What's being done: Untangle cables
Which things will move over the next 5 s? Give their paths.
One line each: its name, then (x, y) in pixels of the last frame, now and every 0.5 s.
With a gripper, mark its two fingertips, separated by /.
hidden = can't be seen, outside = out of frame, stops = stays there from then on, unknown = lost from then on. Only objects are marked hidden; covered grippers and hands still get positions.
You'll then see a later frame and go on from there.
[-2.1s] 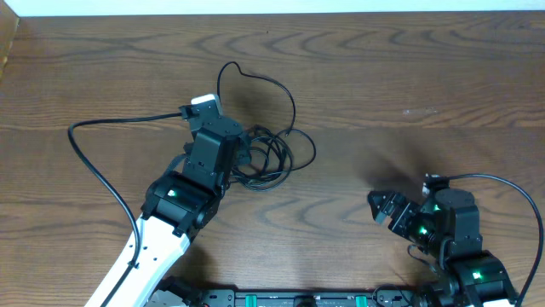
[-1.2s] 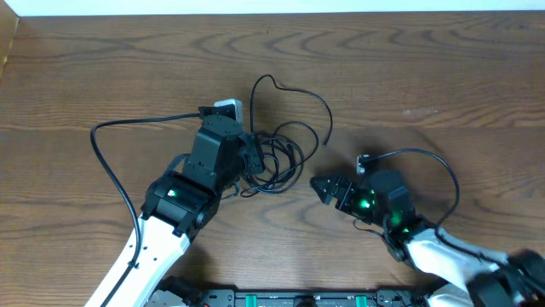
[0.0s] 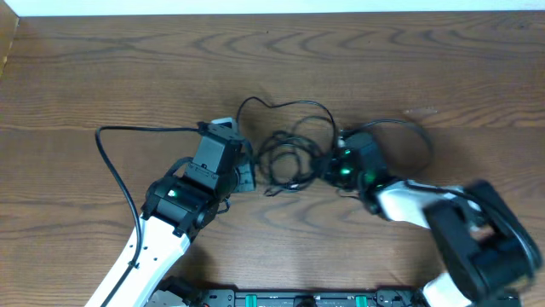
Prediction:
long black cable: (291, 160) (331, 156) (369, 152) (370, 153) (360, 154) (359, 153) (356, 156) (343, 151) (332, 150) (322, 151) (315, 152)
short black cable: (284, 142) (296, 146) (308, 151) (304, 150) (297, 145) (295, 143) (295, 143) (299, 146) (311, 150) (324, 155) (330, 158)
left gripper: (238, 169)/(241, 178) (243, 169)/(246, 178) (250, 168)/(251, 177) (282, 172)/(281, 179) (320, 183)/(315, 191) (336, 181)/(329, 191) (328, 178)/(322, 184) (288, 167)/(284, 171) (268, 152)/(266, 155) (257, 139)/(257, 142) (259, 133)/(260, 137)
right gripper: (315, 169)/(317, 163) (351, 166)/(353, 160) (381, 164)/(384, 158) (383, 154)/(385, 149) (373, 146)/(374, 142) (369, 144)/(370, 141) (372, 153)/(374, 149) (397, 174)/(398, 168) (414, 182)/(416, 177) (426, 187)/(427, 181) (420, 178)/(421, 172)

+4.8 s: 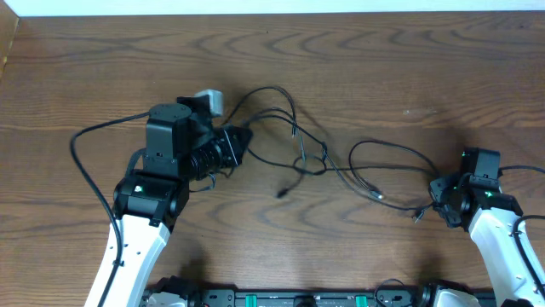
long black cable: (316, 152) (314, 151) (312, 154) (317, 162) (327, 168) (337, 170) (355, 153) (364, 137) (369, 135) (365, 142) (336, 127)
short black cable: (332, 158) (327, 157) (317, 158) (313, 162) (311, 162) (311, 163) (310, 167) (309, 171) (309, 171) (307, 171) (295, 164)
left gripper: (251, 131)/(252, 135) (271, 136)/(271, 140) (287, 143)/(287, 146) (305, 156)/(305, 160) (316, 170)/(315, 174) (324, 179)/(323, 182) (323, 176)/(322, 180) (315, 159)/(315, 164) (343, 148)/(341, 154) (326, 138)/(325, 143) (278, 82)/(281, 84)
right gripper: (433, 189)/(434, 183) (399, 161)/(401, 155) (359, 152)/(361, 147) (326, 153)/(328, 148) (318, 157)/(320, 152) (324, 146)/(326, 141) (359, 107)/(362, 103) (366, 78)/(370, 74) (370, 75)/(376, 71) (372, 88)/(377, 84) (400, 91)/(405, 88)

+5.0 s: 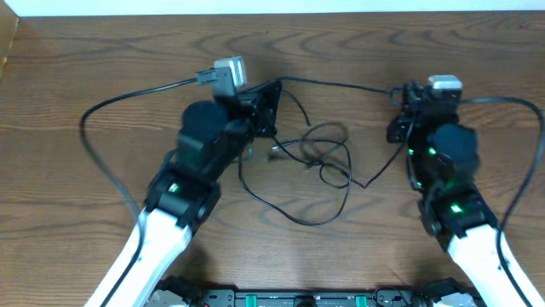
long black cable: (336, 127) (319, 136) (302, 145) (290, 150) (289, 151) (290, 152) (289, 147) (273, 134) (280, 138) (285, 140) (286, 138)
short black cable: (295, 164) (291, 166) (287, 169) (283, 171) (282, 171) (282, 171) (283, 171) (290, 171) (320, 172) (326, 175) (324, 176)
left gripper: (278, 82)/(281, 84) (260, 84)/(263, 87) (242, 87)/(246, 90) (225, 87)/(229, 90) (221, 92)/(224, 94) (224, 94)/(227, 97) (230, 83)/(234, 85) (199, 67)/(203, 69) (198, 72)/(201, 74) (221, 78)/(223, 82) (242, 83)/(243, 87)
right gripper: (400, 91)/(405, 88) (383, 133)/(391, 122) (366, 175)/(376, 156) (349, 204)/(362, 180) (341, 218)/(349, 206) (336, 201)/(340, 195) (328, 202)/(330, 192) (340, 191)/(342, 180) (386, 180)/(388, 174) (375, 174)/(377, 167) (343, 169)/(344, 158)

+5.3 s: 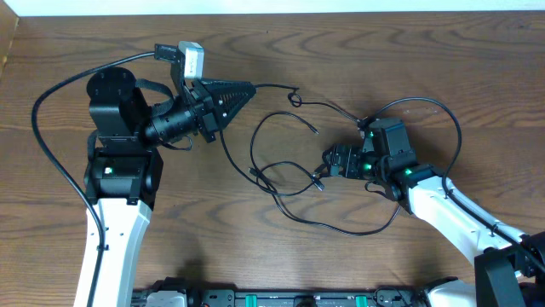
long black cable: (286, 137) (290, 137) (290, 137) (290, 137) (290, 137) (290, 135) (291, 132) (317, 118) (334, 102) (314, 106) (293, 110)
short black cable: (322, 177) (324, 177) (324, 177) (324, 177) (324, 177) (323, 176) (320, 175) (338, 147) (354, 137) (363, 141) (374, 141)
left gripper: (255, 85)/(255, 90) (255, 85)/(255, 90) (255, 85)/(255, 90) (255, 85)/(255, 90) (255, 85)/(255, 90) (255, 85)/(255, 90) (255, 85)/(255, 90) (255, 85)/(255, 90) (253, 71)/(254, 76) (225, 65)/(227, 69) (203, 69)/(205, 74)
right gripper: (324, 165)/(324, 153) (353, 164)/(357, 150) (344, 153)/(347, 142) (349, 148)/(349, 135) (358, 153)/(358, 142) (362, 145)/(363, 136) (365, 134)/(366, 127) (406, 103)/(408, 97) (431, 105)/(434, 101) (441, 123)/(445, 118) (435, 112)/(438, 105)

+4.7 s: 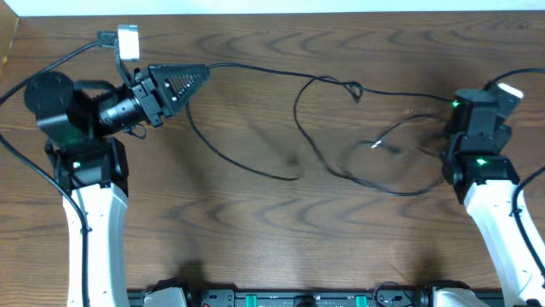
long black cable: (300, 112) (288, 109) (291, 117) (295, 119) (300, 121) (303, 127) (307, 134) (302, 138) (285, 132) (274, 132) (274, 142)
short black cable: (368, 141) (378, 142) (382, 143) (382, 143) (382, 143) (381, 142) (381, 142) (380, 142) (365, 139) stops
left gripper: (208, 67)/(209, 71) (200, 71)/(202, 76) (216, 79)/(217, 83) (219, 80)/(220, 84) (225, 90)/(226, 95) (227, 98)/(227, 103) (228, 106)/(228, 111) (228, 103)/(228, 108) (228, 97)/(228, 101) (229, 97)/(229, 101) (237, 100)/(237, 103)
right gripper: (449, 126)/(452, 121) (425, 103)/(428, 94) (388, 107)/(392, 100) (384, 130)/(388, 120) (329, 128)/(333, 119) (326, 127)/(330, 119) (324, 125)/(326, 118) (317, 113)/(318, 108) (295, 100)/(298, 96) (267, 113)/(267, 110) (260, 143)/(260, 140)

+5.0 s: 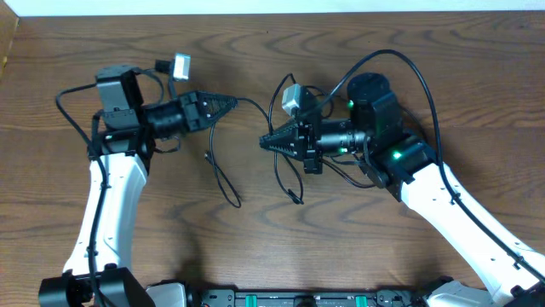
long black cable: (274, 142) (281, 146) (282, 147) (282, 148) (295, 135) (325, 102) (351, 77) (363, 81) (380, 66) (419, 51) (494, 34)
left gripper: (237, 100)/(237, 103) (254, 107)/(254, 111) (258, 112)/(258, 115) (262, 117)/(262, 120) (265, 119)/(265, 122) (266, 118)/(266, 121) (267, 116)/(267, 120) stops
right gripper: (260, 143)/(260, 140) (279, 137)/(280, 134) (279, 138)/(280, 134) (279, 138)/(280, 135) (292, 121)/(294, 117) (325, 77)/(327, 73) (357, 40)/(360, 35) (387, 25)/(390, 20) (407, 19)/(411, 14) (460, 15)/(464, 10) outside

